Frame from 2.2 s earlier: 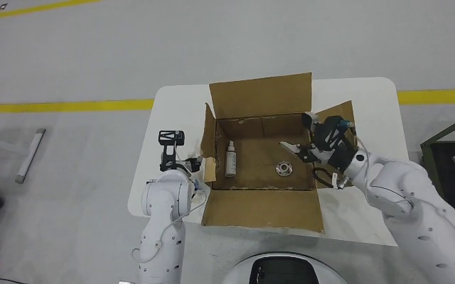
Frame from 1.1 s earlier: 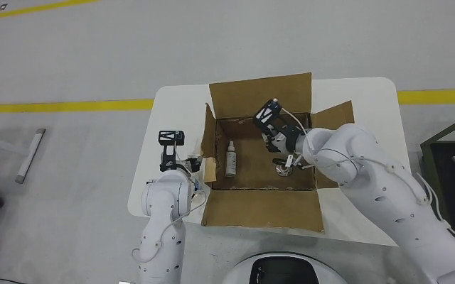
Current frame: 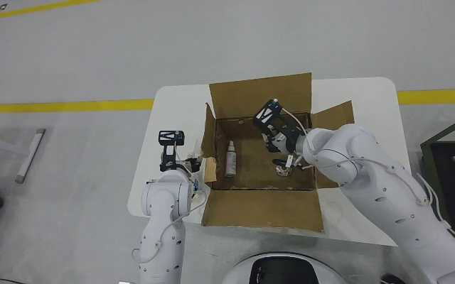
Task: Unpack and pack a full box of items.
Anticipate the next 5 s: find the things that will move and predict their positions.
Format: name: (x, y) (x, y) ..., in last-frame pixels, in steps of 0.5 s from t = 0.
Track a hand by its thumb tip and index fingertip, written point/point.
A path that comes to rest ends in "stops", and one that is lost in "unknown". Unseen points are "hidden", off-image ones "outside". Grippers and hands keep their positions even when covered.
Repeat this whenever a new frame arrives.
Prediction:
round metal flange: (284, 169) (284, 169) (284, 169) (284, 169) (284, 169) (284, 169) (284, 169) hidden (282, 164) (280, 160) (279, 156)
right robot hand: (266, 138)/(275, 131) (259, 158)/(277, 143) (262, 174)/(281, 154) (269, 175)/(284, 158) (275, 172)/(287, 161) (276, 171)/(288, 161) (277, 169)/(289, 162) (276, 168)/(288, 161) (275, 166)/(286, 158) (273, 162)/(284, 155) (272, 159)/(283, 151)

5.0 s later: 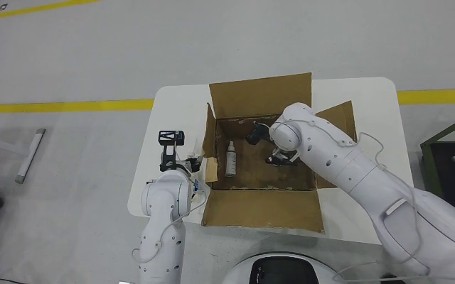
round metal flange: (279, 156) (279, 153) (279, 150) (297, 130) (341, 111) (385, 155) (366, 181) (360, 183) stops
right robot hand: (272, 159)/(283, 151) (272, 156)/(283, 148) (273, 153)/(282, 144) (292, 134)/(299, 125) (338, 116)/(344, 106) (382, 160)/(387, 151) (363, 185)/(368, 176) (363, 178)/(367, 171) (371, 131)/(378, 125) (336, 99)/(343, 91) (272, 116)/(276, 108)

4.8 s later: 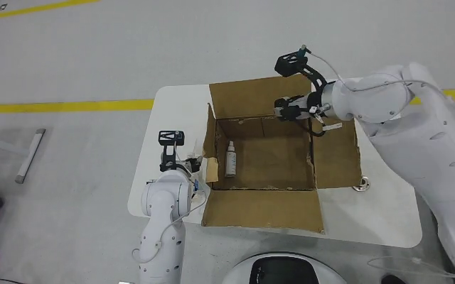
right robot hand: (276, 111)/(279, 103) (267, 124)/(271, 115) (251, 140)/(255, 132) (234, 157)/(239, 149) (229, 160)/(234, 152) (228, 159)/(233, 152) (227, 157)/(233, 151) (227, 157)/(234, 151) (225, 161)/(233, 154) (228, 158)/(236, 152) (229, 161)/(237, 153)

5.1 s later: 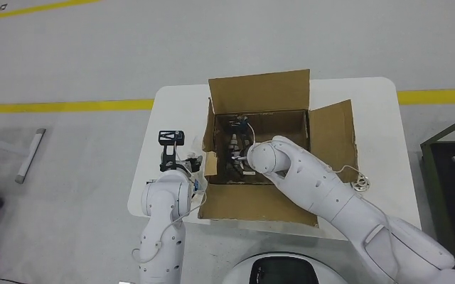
open cardboard box: (266, 148) (266, 148) (266, 148) (266, 148) (266, 148) (266, 147) (267, 144) (267, 141) (266, 133) stops
small white spray bottle: (233, 153) (239, 151) (248, 152) (256, 153) (258, 153) (259, 152) (258, 150) (256, 146) (256, 135) (269, 132) (276, 125)
right robot hand: (228, 163)/(237, 155) (236, 155)/(244, 150) (239, 162)/(252, 152) (240, 161)/(259, 152) (243, 155)/(262, 151) (246, 150)/(264, 150) (247, 150)/(263, 149) (247, 149)/(260, 146) (249, 142)/(260, 137) (261, 144)/(272, 138) (265, 142)/(277, 134)

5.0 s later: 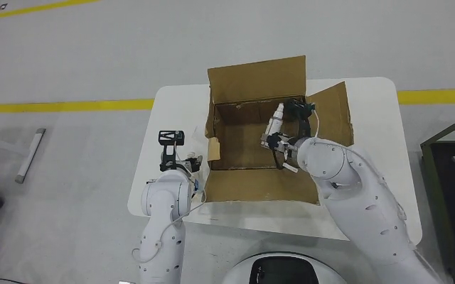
small white spray bottle: (273, 126) (323, 109) (328, 105) (421, 132) (419, 183) (401, 190) (393, 193) stops
left robot hand: (200, 158)/(189, 163) (200, 158)/(189, 163) (200, 158)/(189, 163) (200, 158)/(189, 163) (200, 158)/(189, 163) (200, 158)/(189, 163) (200, 158)/(189, 164) (200, 158)/(189, 164) (200, 167)/(189, 171) (200, 178)/(189, 179) (199, 190)/(189, 187)
right robot hand: (262, 143)/(274, 135) (301, 126)/(316, 121) (304, 122)/(321, 117) (394, 148)/(412, 145) (406, 196)/(419, 193) (390, 202)/(403, 197) (393, 186)/(406, 179) (409, 155)/(422, 146) (406, 148)/(420, 141) (399, 147)/(414, 143) (391, 146)/(408, 144)

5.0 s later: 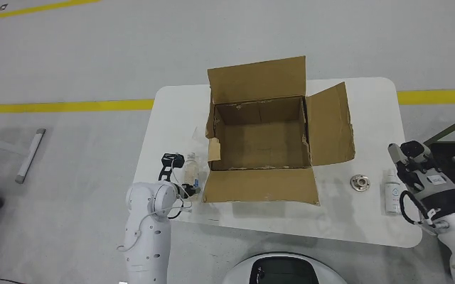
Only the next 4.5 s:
open cardboard box: (265, 133) (265, 133) (265, 133) (264, 134) (260, 138) (257, 141) stops
clear plastic water bottle: (191, 177) (182, 169) (174, 161) (177, 151) (197, 136) (218, 122) (197, 117) (186, 113) (195, 111) (208, 111)
left robot hand: (199, 190)/(189, 187) (193, 182)/(183, 180) (186, 174)/(177, 173) (191, 164)/(181, 164) (211, 151)/(201, 151) (231, 139)/(221, 138) (211, 131)/(201, 131) (201, 125)/(190, 125) (209, 124)/(198, 124) (222, 127)/(211, 127)
right robot hand: (391, 146)/(408, 144) (367, 144)/(386, 145) (343, 142)/(363, 147) (327, 146)/(347, 152) (322, 157)/(341, 163) (318, 169)/(334, 175) (317, 172)/(333, 178) (317, 168)/(334, 175) (323, 162)/(342, 170) (335, 156)/(353, 165)

